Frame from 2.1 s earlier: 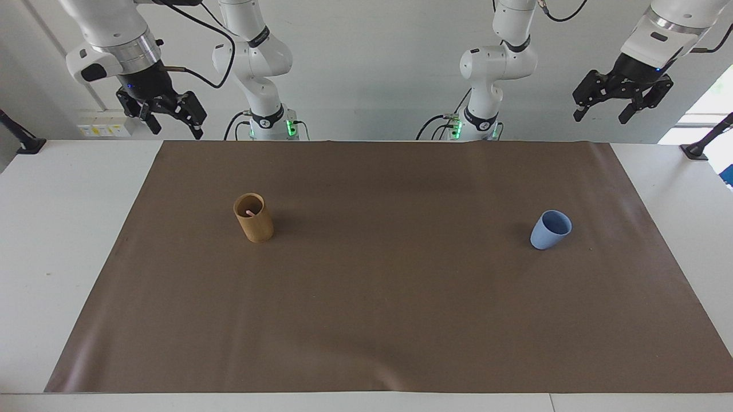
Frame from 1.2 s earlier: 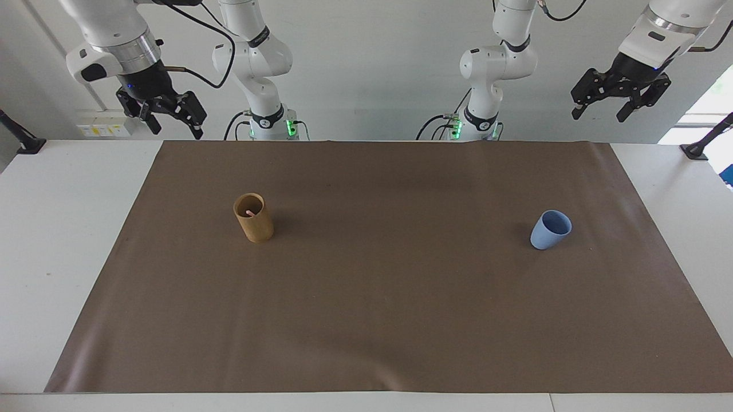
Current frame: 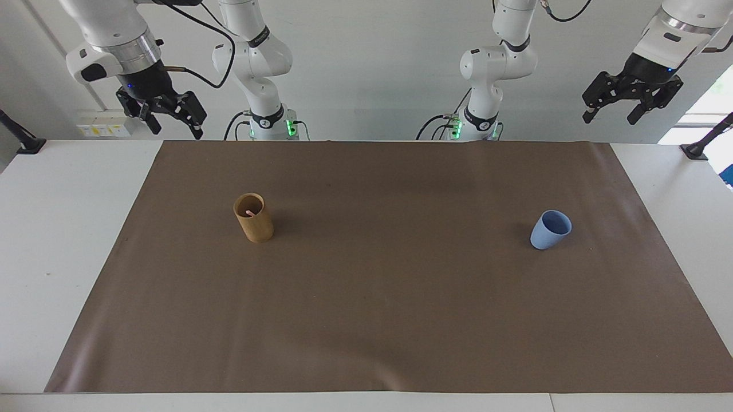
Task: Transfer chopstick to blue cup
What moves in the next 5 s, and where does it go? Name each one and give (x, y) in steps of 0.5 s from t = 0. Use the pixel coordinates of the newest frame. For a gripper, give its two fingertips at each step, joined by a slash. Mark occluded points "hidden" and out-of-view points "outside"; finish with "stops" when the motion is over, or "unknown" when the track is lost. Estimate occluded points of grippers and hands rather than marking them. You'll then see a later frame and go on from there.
blue cup: (550, 230) (550, 230) (550, 230) (550, 230) (550, 230) (552, 231) (550, 231) (531, 231) (466, 226) (397, 211) (377, 207)
left gripper: (156, 133)/(198, 138) (156, 133)/(198, 138) (156, 133)/(198, 138) (155, 133)/(197, 138) (151, 132)/(193, 138) (162, 141)/(204, 146) (187, 163)/(229, 165) (196, 171)/(238, 172) (212, 191)/(253, 188) (221, 209)/(260, 202) (231, 219)/(262, 211)
right gripper: (586, 122)/(631, 124) (590, 123)/(634, 124) (593, 125)/(638, 126) (593, 188)/(634, 190) (570, 224)/(605, 228) (569, 231)/(578, 235) (565, 229)/(570, 231) (545, 228)/(550, 230) (479, 220)/(484, 222) (409, 204)/(413, 206) (388, 201)/(393, 203)

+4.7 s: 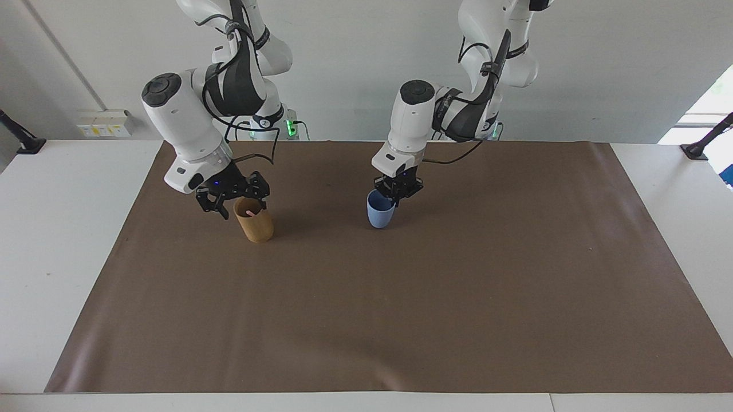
pink chopstick: (255, 221) (255, 221) (254, 220) (252, 213) (248, 197) (242, 172) (278, 162) (333, 162) (371, 176) (377, 199) (378, 209)
left gripper: (227, 219)/(265, 209) (236, 220)/(259, 213) (243, 218)/(250, 215) (242, 212)/(248, 210) (238, 197)/(244, 196) (230, 172)/(237, 171) (269, 161)/(276, 159) (328, 162)/(335, 160) (367, 174)/(374, 172) (371, 190)/(381, 187) (364, 196)/(387, 190)
right gripper: (392, 203)/(396, 205) (385, 199)/(390, 202) (381, 200)/(396, 202) (398, 198)/(426, 199) (441, 191)/(479, 191) (517, 179)/(559, 179) (560, 155)/(604, 155) (580, 140)/(626, 142) stops

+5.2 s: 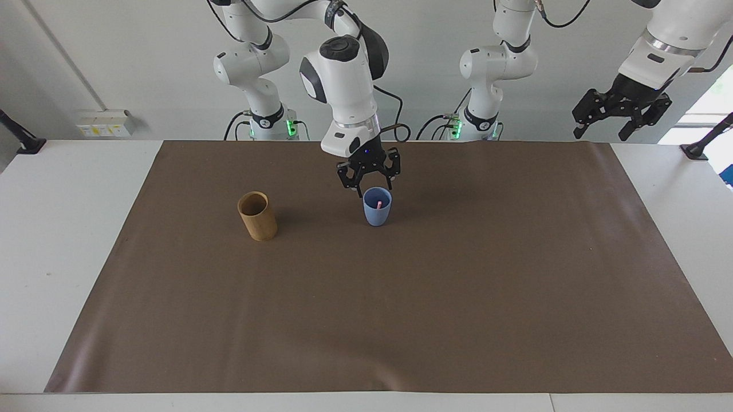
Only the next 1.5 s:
left gripper: (361, 197)/(391, 189) (294, 187)/(337, 184) (253, 170)/(295, 170) (216, 158)/(259, 158)

